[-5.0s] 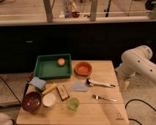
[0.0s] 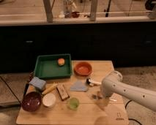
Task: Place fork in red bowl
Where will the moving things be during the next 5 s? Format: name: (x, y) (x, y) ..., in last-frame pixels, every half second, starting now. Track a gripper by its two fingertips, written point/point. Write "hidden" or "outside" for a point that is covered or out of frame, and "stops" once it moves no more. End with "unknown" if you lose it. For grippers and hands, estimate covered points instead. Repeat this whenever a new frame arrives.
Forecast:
silver metal fork: (103, 98) (103, 98) (103, 97) (102, 96) (102, 93) (102, 92) stops
robot's right gripper: (105, 106)/(101, 90) (105, 107)/(101, 90) (104, 104)/(101, 94) (103, 97)/(103, 95) (104, 91)/(103, 90) (104, 87)/(104, 86) (103, 87)/(102, 82) (104, 95)/(100, 81) (104, 98)/(100, 83) (105, 101)/(102, 85) (105, 103)/(102, 87)

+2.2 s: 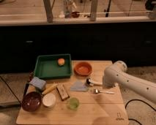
silver metal fork: (102, 92) (102, 92) (102, 92) (102, 92) (102, 92) (102, 92) (102, 92) (102, 91) (101, 89) (101, 86) (100, 84)
robot's right gripper: (104, 89)/(104, 88) (104, 85)/(103, 84) (104, 91)/(102, 82) (104, 96)/(100, 81) (104, 99)/(101, 84) (105, 102)/(102, 86) (103, 104)/(100, 88) (102, 100)/(101, 93) (102, 97)/(102, 96) (102, 97)/(102, 96) (102, 92)/(102, 91)

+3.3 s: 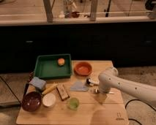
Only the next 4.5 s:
silver metal fork: (102, 92) (101, 90) (101, 87) (100, 85) (100, 83) (99, 80) (99, 78) (98, 75) (98, 73) (97, 71)
robot's right gripper: (102, 102)/(100, 91) (102, 97)/(102, 96) (102, 97)/(102, 96) (103, 95)/(102, 94) (102, 88)/(101, 87) (101, 83)/(101, 82) (99, 79)/(99, 79) (98, 77)/(98, 76) (98, 74)/(98, 74) (97, 72)/(97, 71)

